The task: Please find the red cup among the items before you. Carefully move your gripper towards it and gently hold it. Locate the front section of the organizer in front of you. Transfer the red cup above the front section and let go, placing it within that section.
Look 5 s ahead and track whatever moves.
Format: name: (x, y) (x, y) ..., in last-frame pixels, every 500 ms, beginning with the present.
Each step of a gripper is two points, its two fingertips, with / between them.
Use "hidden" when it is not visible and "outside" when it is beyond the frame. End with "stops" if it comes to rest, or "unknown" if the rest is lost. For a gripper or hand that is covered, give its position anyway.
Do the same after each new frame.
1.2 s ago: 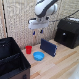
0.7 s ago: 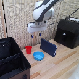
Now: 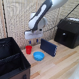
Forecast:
red cup: (29, 50) (29, 50) (28, 50) (28, 50) (28, 50) (28, 49) (28, 45) (28, 37) (27, 30) (22, 26) (14, 35)
gripper: (37, 42)/(31, 43) (36, 47)/(30, 48) (36, 50)/(29, 51) (35, 50)/(29, 51) (35, 50)/(29, 51) (33, 50)/(31, 51) (32, 46)/(31, 46) (32, 37)/(32, 37) (31, 31)/(31, 31) (28, 26)/(27, 27) (21, 33)/(20, 33)

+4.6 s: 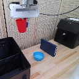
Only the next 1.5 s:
red cup: (21, 25) (12, 37) (6, 58) (7, 70)
gripper: (27, 26)/(26, 26) (19, 36)/(18, 36) (12, 55)/(11, 55) (11, 59)/(10, 59)

